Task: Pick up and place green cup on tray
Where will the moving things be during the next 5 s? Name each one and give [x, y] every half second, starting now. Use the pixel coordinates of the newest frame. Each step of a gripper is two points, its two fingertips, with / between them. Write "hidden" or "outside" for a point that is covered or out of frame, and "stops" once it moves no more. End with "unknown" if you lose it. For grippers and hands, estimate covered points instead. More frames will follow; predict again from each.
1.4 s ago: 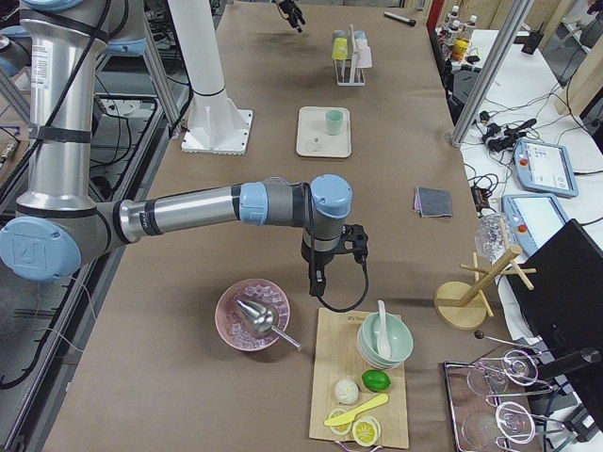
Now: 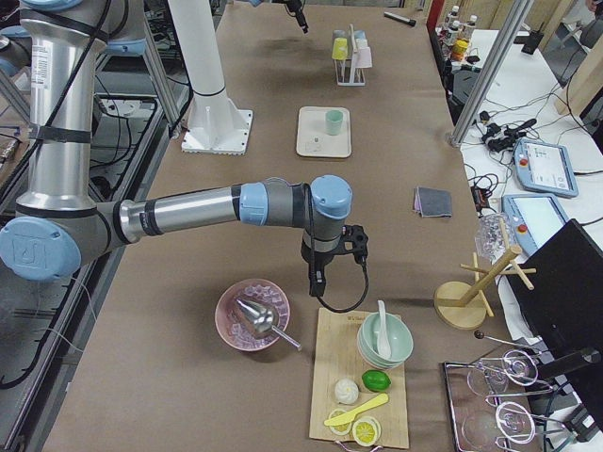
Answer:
robot's left gripper: [307, 33]/[306, 37] [313, 34]/[314, 36] [325, 28]/[329, 29] [339, 17]/[342, 20] [351, 4]/[353, 8] outside/[357, 1] outside outside outside stops

